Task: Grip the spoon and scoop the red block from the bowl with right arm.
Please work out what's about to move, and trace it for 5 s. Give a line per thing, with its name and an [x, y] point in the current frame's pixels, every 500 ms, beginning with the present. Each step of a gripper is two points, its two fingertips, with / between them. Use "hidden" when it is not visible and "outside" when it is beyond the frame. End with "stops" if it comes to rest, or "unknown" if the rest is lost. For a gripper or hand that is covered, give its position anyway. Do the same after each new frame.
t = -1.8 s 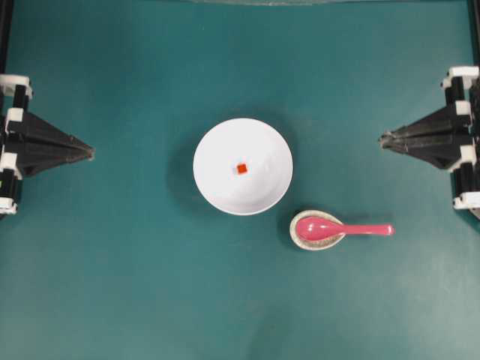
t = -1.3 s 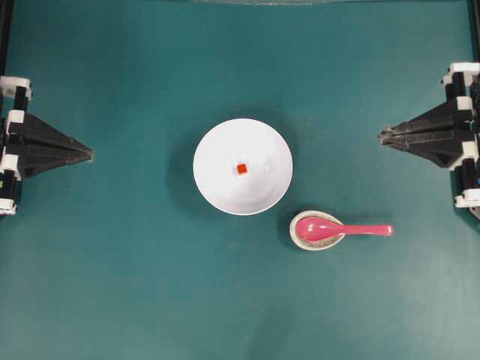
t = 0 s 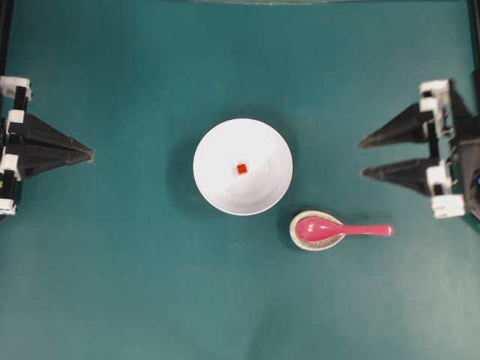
robot's right gripper: [367, 184]/[364, 135] [348, 227]/[343, 184] [356, 239]/[353, 199] [355, 245]/[352, 205] [354, 249]/[351, 209] [359, 245]/[355, 207] [356, 251]/[351, 215] [352, 247]/[348, 211] [351, 247]/[348, 212] [359, 242]/[357, 207] [362, 247]/[359, 211]

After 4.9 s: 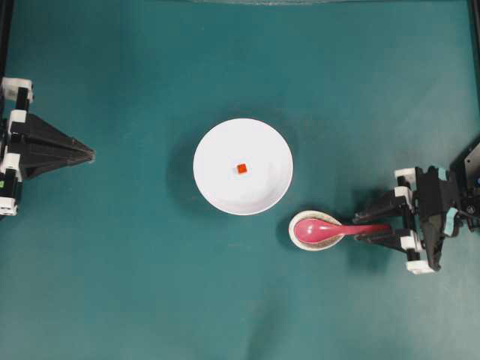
pink spoon: [337, 229] [337, 231] [337, 232] [337, 229] [336, 219] [336, 208] [344, 182] [344, 157] [329, 136] [305, 138] [288, 142]
robot's right gripper: [361, 245]/[358, 210] [363, 248]/[359, 213] [363, 247]/[359, 213] [362, 243]/[359, 217] [360, 235]/[358, 209] [363, 219]/[360, 192] [376, 190]/[373, 160] [377, 167]/[374, 136] [361, 144]/[367, 120] [334, 140]/[342, 115] [300, 144]/[310, 120]

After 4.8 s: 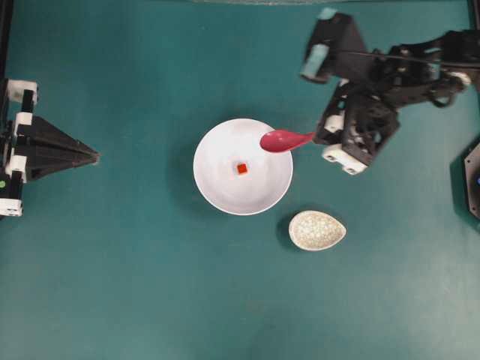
pink spoon: [290, 139] [284, 145] [278, 151] [276, 160] [273, 163] [265, 167] [256, 167] [249, 166] [246, 165] [245, 165] [241, 163]
small red block: [241, 169] [241, 169] [241, 169] [241, 169] [240, 169] [234, 170] [226, 168] [220, 166] [218, 164] [217, 164] [214, 162]
robot's left gripper: [94, 146]/[94, 153] [95, 140]/[94, 147] [93, 136]/[93, 142] [86, 132]/[86, 139] [86, 136]/[86, 143] stops
robot's right gripper: [312, 145]/[321, 120] [294, 146]/[304, 122] [293, 158]/[301, 134] [289, 165]/[297, 141] [286, 169]/[293, 144] [276, 171]/[282, 146] [267, 173]/[273, 148] [260, 172]/[267, 147] stops

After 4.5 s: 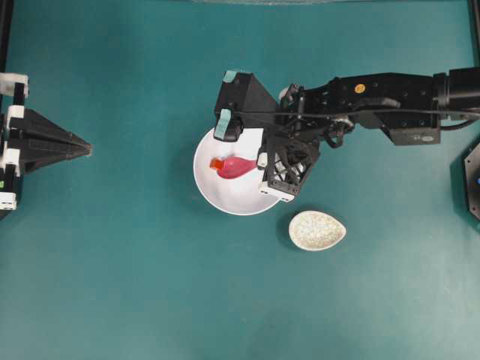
pink spoon: [245, 165] [240, 163] [236, 162] [237, 163] [243, 164] [251, 164] [257, 168] [260, 160] [260, 160] [259, 156] [257, 152]
small red block: [217, 164] [214, 162] [212, 161] [213, 161] [218, 161] [226, 162] [233, 166] [235, 157] [235, 157] [234, 153] [232, 149]
robot's right gripper: [257, 172]/[264, 147] [259, 172]/[266, 148] [252, 170]/[259, 146] [249, 170]/[256, 145] [261, 174]/[267, 150] [273, 175]/[279, 151] [278, 179]/[283, 155] [284, 173]/[289, 149] [284, 173]/[289, 148] [292, 170]/[296, 144] [285, 166]/[290, 139]

